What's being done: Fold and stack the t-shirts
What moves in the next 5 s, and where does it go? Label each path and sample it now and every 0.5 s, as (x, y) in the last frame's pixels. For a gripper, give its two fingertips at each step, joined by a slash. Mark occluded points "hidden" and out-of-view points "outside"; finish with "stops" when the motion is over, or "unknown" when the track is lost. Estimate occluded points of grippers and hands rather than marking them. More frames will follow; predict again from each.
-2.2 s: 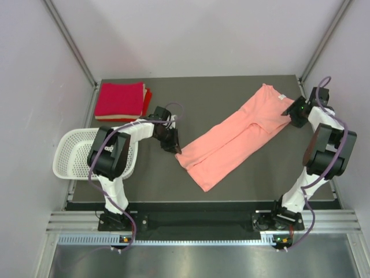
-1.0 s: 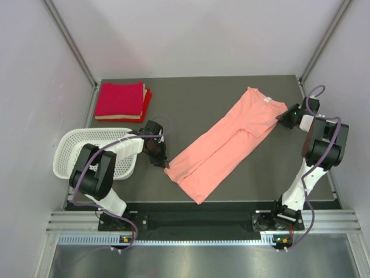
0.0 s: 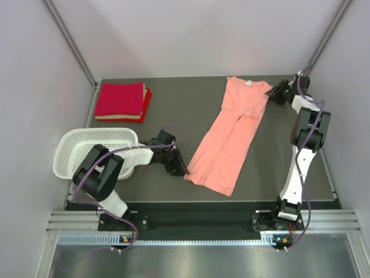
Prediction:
salmon pink t-shirt: (230, 137) (230, 137) (230, 137) (230, 137) (231, 138) (234, 139) (235, 141) (235, 141) (235, 141) (236, 139) (239, 130)
robot's left gripper: (186, 175)/(189, 173) (179, 167)/(185, 165) (179, 167)/(185, 165) (179, 170)/(184, 169) (178, 170)/(184, 169) (181, 174)/(188, 174) (186, 185)/(192, 184) (190, 184)/(196, 183) (194, 186)/(194, 186) (195, 186)/(195, 186) (207, 157)/(207, 157)
robot's right gripper: (266, 94)/(269, 98) (259, 127)/(266, 133) (231, 169)/(238, 173) (228, 184)/(235, 188) (231, 191)/(232, 191) (242, 196)/(242, 196) (245, 197)/(245, 197) (245, 197)/(245, 197) (246, 197)/(246, 197) (244, 193)/(244, 193) (253, 171)/(253, 171)

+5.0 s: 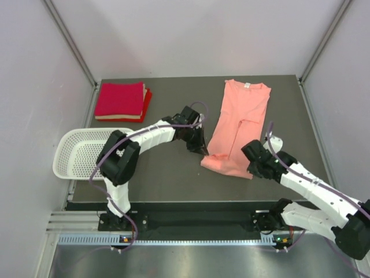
salmon pink t-shirt: (239, 130) (239, 124) (240, 122) stops
robot's left gripper: (208, 154)/(208, 154) (216, 125)/(216, 125) (218, 117)/(218, 117) (220, 109)/(220, 109) (211, 111)/(214, 109) (204, 122)/(208, 121) (207, 140)/(209, 140) (201, 154)/(201, 154) (203, 144)/(207, 143) (206, 140)/(210, 139) (209, 144)/(209, 144)
robot's right gripper: (254, 169)/(254, 169) (261, 144)/(261, 144) (261, 135)/(261, 135) (261, 128)/(261, 128) (262, 125)/(267, 128) (260, 127)/(264, 129) (259, 140)/(265, 143) (261, 147)/(267, 150) (261, 144)/(268, 147) stops

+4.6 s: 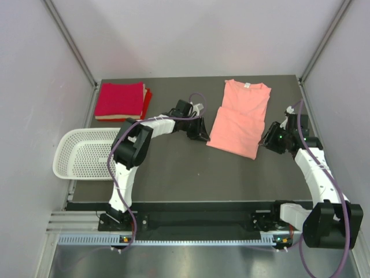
salmon pink t-shirt: (240, 120) (241, 120) (236, 125) (229, 133) (224, 139) stops
robot's left gripper: (207, 140)/(210, 140) (209, 144)/(209, 144) (204, 155)/(204, 155) (199, 169)/(199, 169) (196, 176)/(196, 176) (197, 155)/(201, 154) (193, 109)/(196, 108) (200, 107)/(202, 106) (202, 98)/(204, 97) (196, 99)/(198, 97) (192, 115)/(194, 113)
robot's right gripper: (260, 143)/(266, 146) (260, 142)/(266, 145) (261, 131)/(268, 135) (253, 134)/(259, 137) (248, 165)/(254, 168) (246, 148)/(253, 151) (241, 120)/(247, 122) (243, 118)/(247, 120) (243, 116)/(246, 117) (243, 119)/(247, 121) (244, 122)/(251, 124)

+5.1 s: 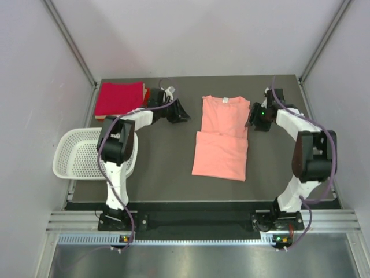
salmon pink t-shirt: (223, 138) (223, 138) (223, 138) (223, 139) (223, 140) (224, 140) (224, 140) (224, 140) (224, 136) (225, 129) (226, 121)
robot's left gripper: (188, 120)/(191, 119) (192, 161)/(196, 160) (191, 171)/(196, 170) (192, 173)/(195, 172) (192, 173)/(192, 173) (192, 175)/(197, 173) (195, 177)/(199, 176) (195, 176)/(195, 176) (196, 171)/(196, 171) (203, 145)/(203, 145) (202, 103)/(202, 103)
robot's right gripper: (246, 126)/(255, 130) (242, 169)/(251, 173) (240, 175)/(248, 179) (243, 178)/(246, 179) (247, 179)/(248, 179) (244, 180)/(251, 183) (245, 181)/(248, 182) (248, 180)/(248, 180) (249, 175)/(249, 175) (254, 153)/(254, 153) (253, 114)/(253, 114)

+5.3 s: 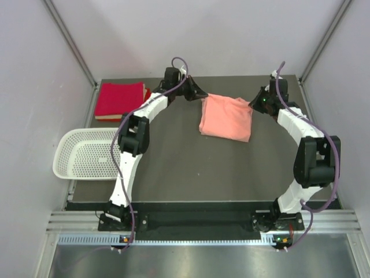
salmon pink t-shirt: (226, 118) (224, 113) (224, 111) (224, 111) (224, 112) (221, 119) (217, 129) (214, 134) stops
robot's left gripper: (207, 95)/(207, 95) (204, 86)/(204, 86) (191, 92)/(197, 86) (194, 116)/(200, 114) (200, 124)/(200, 124) (195, 137)/(195, 137) (181, 152)/(189, 149) (184, 118)/(191, 117) (189, 114)/(194, 113) (195, 111)/(195, 111) (196, 110)/(196, 110)
robot's right gripper: (250, 105)/(250, 105) (247, 94)/(247, 94) (250, 96)/(256, 100) (239, 120)/(248, 124) (240, 133)/(243, 134) (240, 144)/(240, 144) (238, 161)/(244, 163) (236, 117)/(242, 118) (233, 115)/(238, 116) (234, 112)/(238, 113) (233, 114)/(236, 116)

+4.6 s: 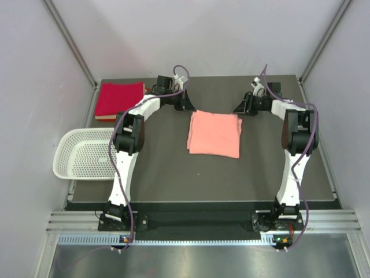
salmon pink t-shirt: (214, 134) (215, 134) (215, 134) (216, 133) (216, 133) (216, 132) (217, 130) stops
robot's left gripper: (196, 110)/(196, 110) (196, 110)/(196, 110) (197, 110)/(197, 110) (197, 108)/(197, 108) (197, 108)/(197, 108) (198, 108)/(198, 108) (201, 105)/(201, 105) (204, 101)/(205, 100) (190, 106)/(194, 104) (196, 111)/(200, 109) (190, 122)/(195, 120)
robot's right gripper: (233, 112)/(237, 113) (233, 115)/(235, 116) (236, 114)/(236, 114) (237, 110)/(238, 110) (235, 114)/(238, 115) (238, 116)/(238, 116) (242, 113)/(242, 113) (246, 118)/(246, 118) (251, 119)/(254, 122) (242, 118)/(245, 119) (243, 128)/(245, 129)

